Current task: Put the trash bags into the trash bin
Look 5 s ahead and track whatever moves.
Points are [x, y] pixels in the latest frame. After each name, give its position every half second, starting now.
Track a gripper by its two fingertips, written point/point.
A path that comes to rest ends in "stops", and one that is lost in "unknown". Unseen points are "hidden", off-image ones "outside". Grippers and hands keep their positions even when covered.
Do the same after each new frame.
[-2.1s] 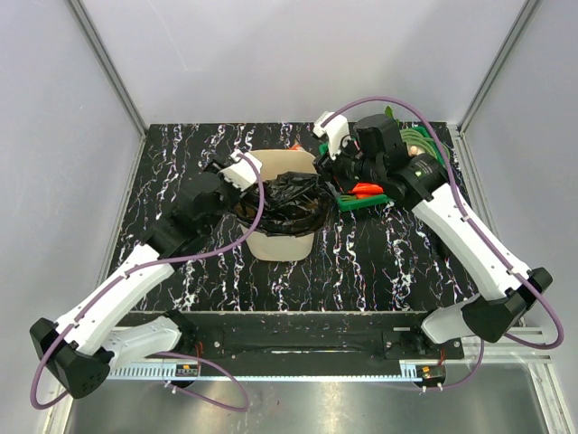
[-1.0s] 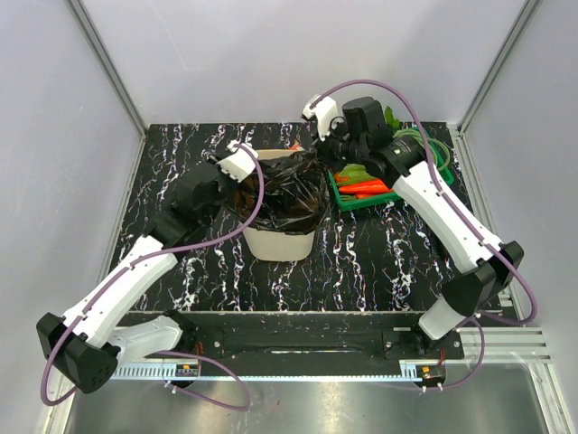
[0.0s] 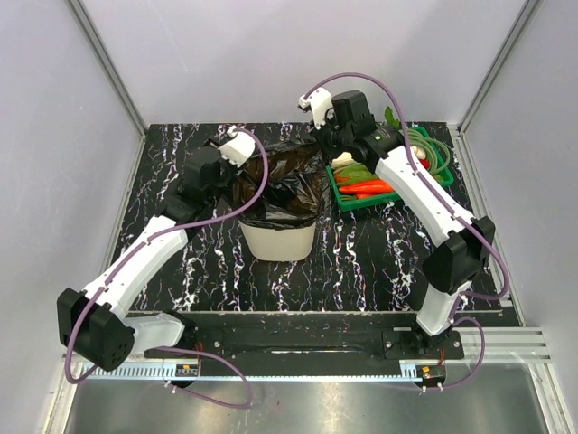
left gripper: [240, 177]/[237, 181] [239, 174]/[236, 177] [239, 166]/[236, 169] [227, 152]/[224, 157] [227, 152]/[224, 156] [231, 159]/[228, 163] [232, 163]/[229, 167] [232, 167]/[229, 171] [233, 172]/[229, 179] [231, 174]/[224, 191] [225, 171]/[213, 205]
right gripper: [317, 145]/[320, 148] [315, 148]/[318, 152] [315, 149]/[318, 153] [315, 149]/[318, 153] [315, 149]/[318, 153] [313, 151]/[316, 155] [313, 151]/[316, 155] [312, 152]/[315, 156] [312, 154]/[315, 158] [312, 154]/[320, 165] [319, 153]/[334, 174]

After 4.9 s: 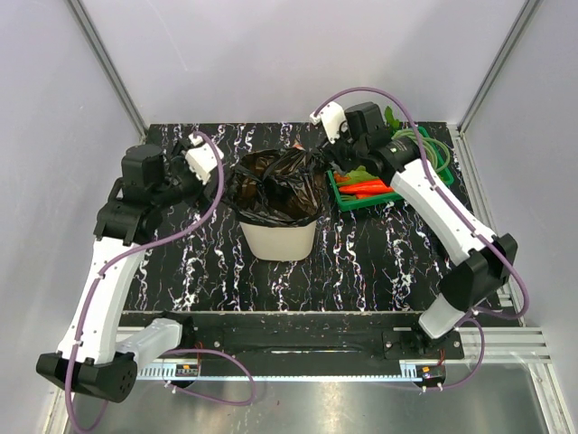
black plastic trash bag: [277, 187] [279, 187] [279, 187] [280, 188] [280, 188] [281, 188] [281, 187] [281, 192] [281, 196] stops
left gripper: [224, 169]/[212, 203] [230, 185]/[221, 222] [242, 193]/[235, 222] [246, 201]/[243, 219] [249, 208]/[248, 216] [250, 212]/[250, 216] [250, 216]/[250, 220] [252, 227]/[252, 231] [257, 234]/[257, 238] stops
right gripper: [318, 152]/[331, 172] [330, 165]/[356, 192] [332, 179]/[357, 209] [326, 177]/[349, 209] [324, 175]/[347, 209] [328, 179]/[350, 209] [335, 184]/[356, 209] [338, 198]/[356, 219] [338, 205]/[354, 224] [334, 207]/[351, 226] [333, 205]/[351, 225]

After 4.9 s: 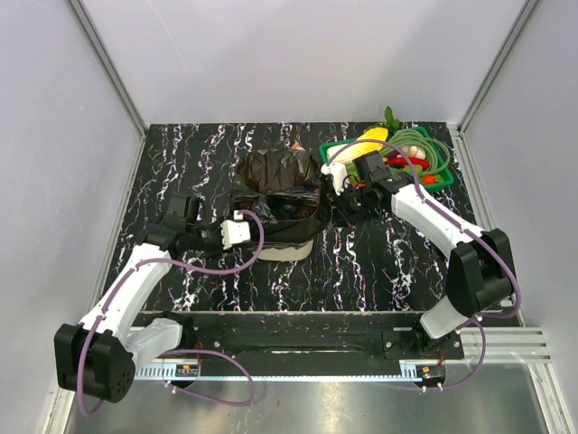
left gripper: [261, 236]/[261, 240] [250, 211]/[246, 239] [245, 202]/[237, 230] [239, 193]/[228, 221] [233, 184]/[220, 213] [234, 193]/[227, 210] [235, 203]/[233, 209] [237, 217]/[235, 221] [238, 222]/[236, 226] stops
right gripper: [333, 207]/[350, 226] [334, 191]/[357, 220] [331, 188]/[355, 213] [329, 185]/[353, 206] [326, 182]/[350, 199] [328, 183]/[346, 193] [330, 186]/[336, 191] [332, 193]/[336, 198] [334, 192]/[338, 197] [337, 194]/[341, 198] [341, 195]/[345, 200]

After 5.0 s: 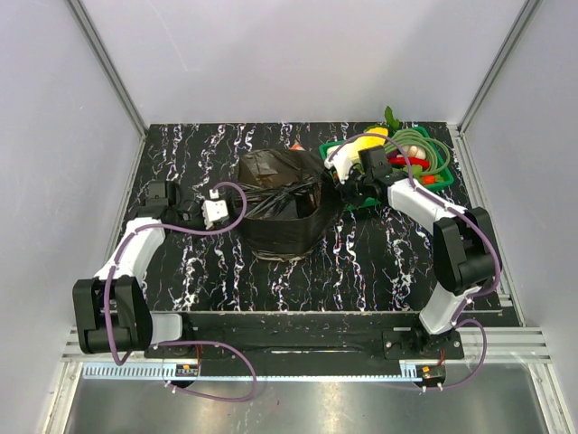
left gripper: [238, 222]/[236, 227] [232, 217]/[226, 237] [228, 202]/[236, 240] [228, 199]/[240, 236] [236, 204]/[241, 218] [239, 217]/[240, 222] [239, 219]/[240, 223] [239, 219]/[240, 223] [241, 220]/[242, 224] stops
right gripper: [341, 195]/[345, 200] [342, 195]/[350, 205] [336, 187]/[354, 212] [335, 185]/[354, 212] [339, 186]/[355, 209] [340, 187]/[356, 207] [334, 185]/[355, 211] [329, 185]/[352, 206] [330, 188]/[342, 196] [332, 192]/[338, 197] [332, 189]/[337, 194]

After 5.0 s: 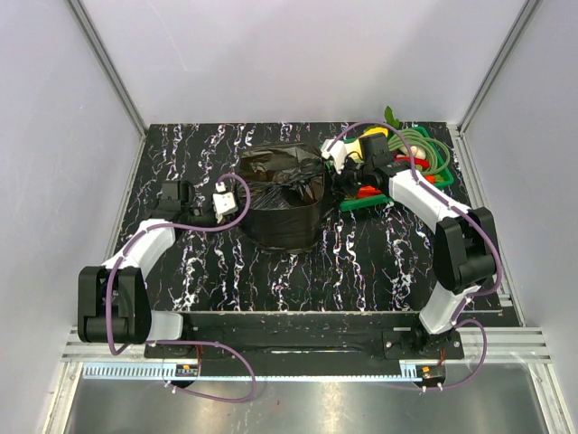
left gripper: [245, 220]/[245, 224] [247, 220]/[247, 224] [248, 221]/[248, 225] [251, 223]/[251, 228] [253, 225]/[253, 230] [254, 227]/[254, 232] [255, 228]/[255, 233] [253, 227]/[253, 235] [237, 212]/[236, 242] [222, 179]/[219, 213] [279, 153]/[272, 175]
right gripper: [332, 189]/[337, 193] [335, 192]/[340, 196] [341, 188]/[356, 205] [343, 188]/[358, 208] [344, 189]/[359, 210] [344, 191]/[360, 213] [345, 193]/[360, 215] [346, 193]/[361, 216] [349, 191]/[366, 217] [355, 177]/[370, 205] [356, 179]/[371, 208]

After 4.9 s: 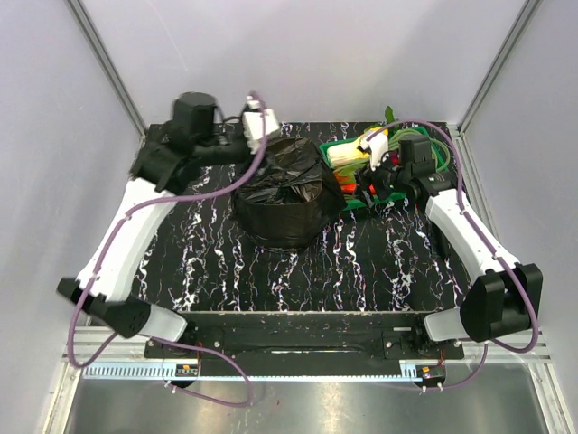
left gripper: [276, 150]/[270, 173] [299, 180]/[285, 195] [302, 188]/[288, 200] [302, 192]/[288, 202] [302, 193]/[288, 203] [302, 193]/[288, 203] [295, 184]/[278, 197] [289, 176]/[269, 191] [290, 177]/[271, 191] [293, 187]/[275, 198] [295, 196]/[277, 205]
right gripper: [356, 178]/[370, 207] [358, 184]/[373, 214] [357, 186]/[373, 215] [357, 187]/[372, 216] stops

